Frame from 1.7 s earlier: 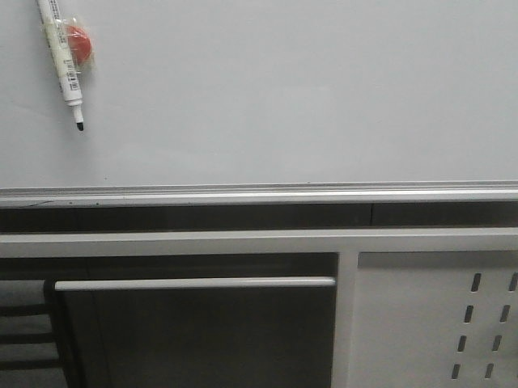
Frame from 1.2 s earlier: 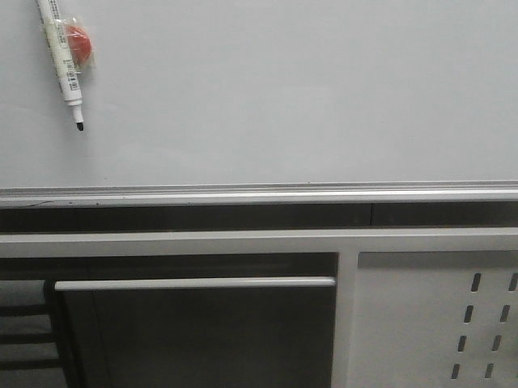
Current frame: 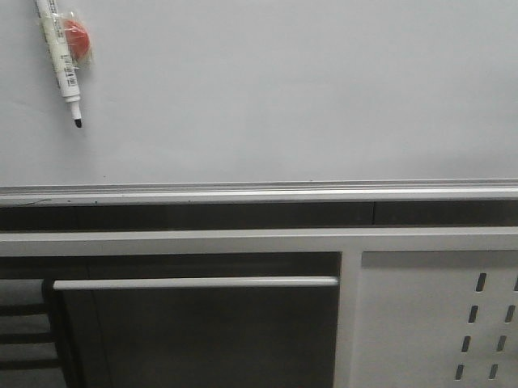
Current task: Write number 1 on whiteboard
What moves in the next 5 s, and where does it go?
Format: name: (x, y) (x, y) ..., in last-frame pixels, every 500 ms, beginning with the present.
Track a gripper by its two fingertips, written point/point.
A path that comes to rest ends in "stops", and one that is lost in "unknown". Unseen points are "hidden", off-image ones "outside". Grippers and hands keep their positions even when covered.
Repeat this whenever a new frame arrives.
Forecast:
white marker with taped red magnet: (58, 47) (58, 47) (58, 47) (58, 47) (59, 47) (66, 45) (100, 41) (257, 99) (350, 123) (365, 129) (365, 123)
robot's left gripper: outside outside outside outside/(19, 19) (41, 39)/(64, 34) (59, 44)/(76, 41) (98, 40)/(108, 37) (252, 113)/(260, 116) (342, 155)/(352, 161) (351, 160)/(360, 166) (349, 159)/(358, 165)

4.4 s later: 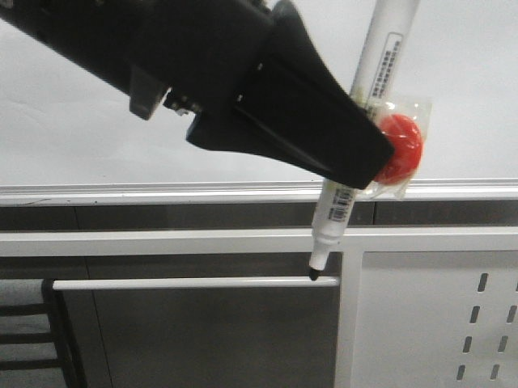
white marker with taped red magnet: (365, 129) (363, 128) (372, 103) (376, 91) (379, 78) (396, 44) (412, 20) (362, 6) (342, 10) (318, 7) (303, 9)
robot's left gripper: (351, 160)/(360, 166) (349, 159)/(358, 165) (357, 136)/(367, 141) (366, 119)/(376, 122) (311, 75)/(343, 75) outside outside outside outside stops

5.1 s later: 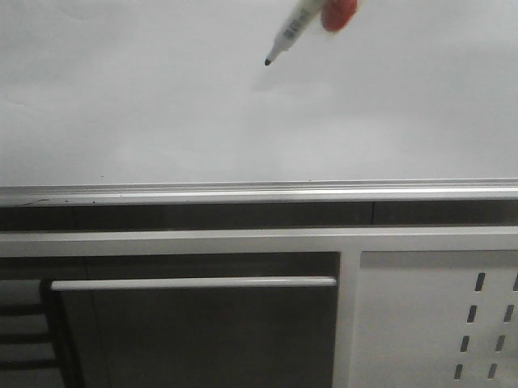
white marker with taped red magnet: (305, 13) (313, 28) (295, 26) (274, 18) hidden (164, 17) (97, 13) (59, 22) (34, 29) (47, 35) (70, 41)
robot's left gripper: outside outside outside outside outside outside outside outside (61, 20)/(51, 22) (80, 3)/(80, 4) (76, 18)/(85, 18)

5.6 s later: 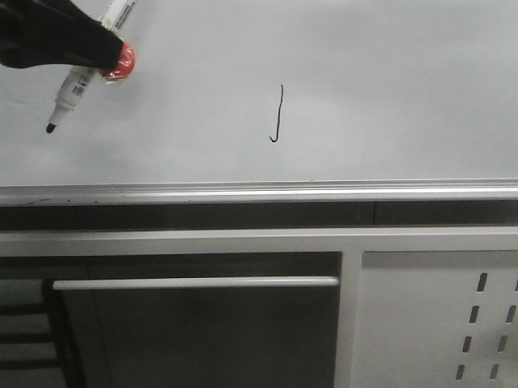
white marker with taped red magnet: (98, 49) (116, 41) (125, 34) (132, 54) (127, 60) (32, 13) (27, 2) stops
robot's left gripper: (107, 42)/(115, 46) (125, 29)/(132, 34) (132, 23)/(140, 27) (133, 46)/(141, 51) (130, 50)/(137, 55) outside outside stops

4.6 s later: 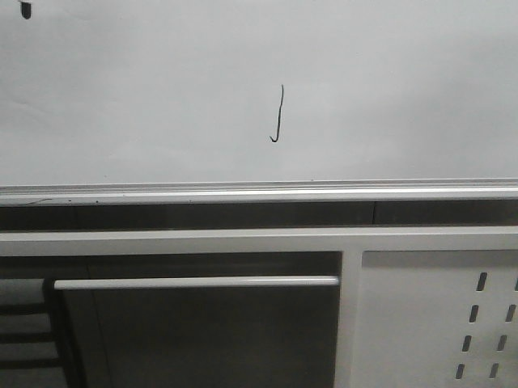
white marker with taped red magnet: (26, 2) (29, 1) (26, 2) (26, 2) (31, 0) hidden hidden (2, 2) (12, 2) (28, 8) (21, 7)

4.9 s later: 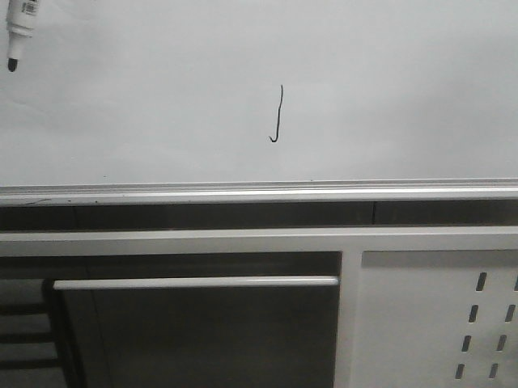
white marker with taped red magnet: (24, 8) (7, 3) (68, 6) (36, 11) (32, 9) (30, 10) (30, 19) (54, 14) (64, 16) (67, 18) (71, 20)
robot's left gripper: outside outside outside outside outside outside (40, 3)/(48, 3) outside outside (71, 0)/(92, 3) (65, 7)/(99, 12)

